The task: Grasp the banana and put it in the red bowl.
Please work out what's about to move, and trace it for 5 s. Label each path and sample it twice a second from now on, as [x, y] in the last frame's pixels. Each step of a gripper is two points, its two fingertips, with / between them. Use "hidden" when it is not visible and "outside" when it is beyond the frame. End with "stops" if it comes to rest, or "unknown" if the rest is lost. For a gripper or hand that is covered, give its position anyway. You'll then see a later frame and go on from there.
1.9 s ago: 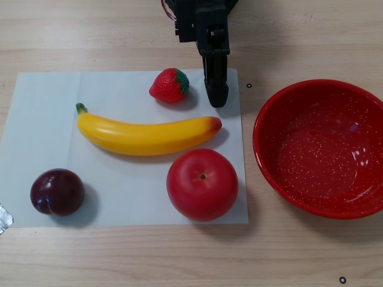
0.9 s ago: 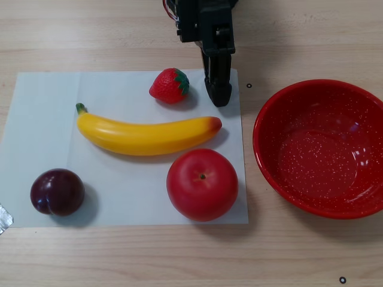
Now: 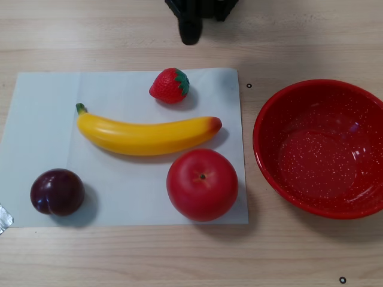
yellow banana: [147, 136] [147, 136] [147, 136] [147, 136] [147, 136] [147, 136] [147, 136] [147, 136] [140, 130] [132, 123] [123, 109]
black robot gripper: [190, 43]/[191, 39] [163, 61]/[164, 59] [144, 98]/[146, 86] [138, 151]/[140, 111] [140, 174]/[140, 111] [147, 183]/[142, 114] [152, 189]/[145, 118] [151, 185]/[144, 116] [142, 174]/[140, 111] [131, 162]/[134, 107] [123, 148]/[127, 94]

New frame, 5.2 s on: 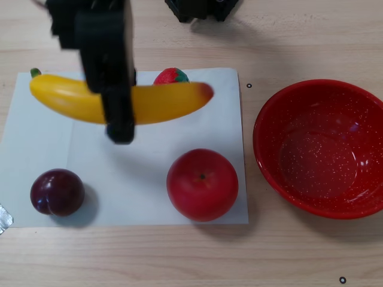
yellow banana: [119, 102] [229, 100] [312, 80] [322, 102] [331, 123] [337, 137] stops
black robot gripper: [121, 141]/[124, 87] [265, 133]/[233, 84] [353, 104]/[310, 65] [352, 112]/[312, 78] [351, 120]/[314, 92] [334, 111]/[310, 93] [286, 73]/[280, 66] [238, 56]/[236, 52] [219, 82]/[218, 78] [219, 110]/[217, 106] [217, 109]/[215, 105]

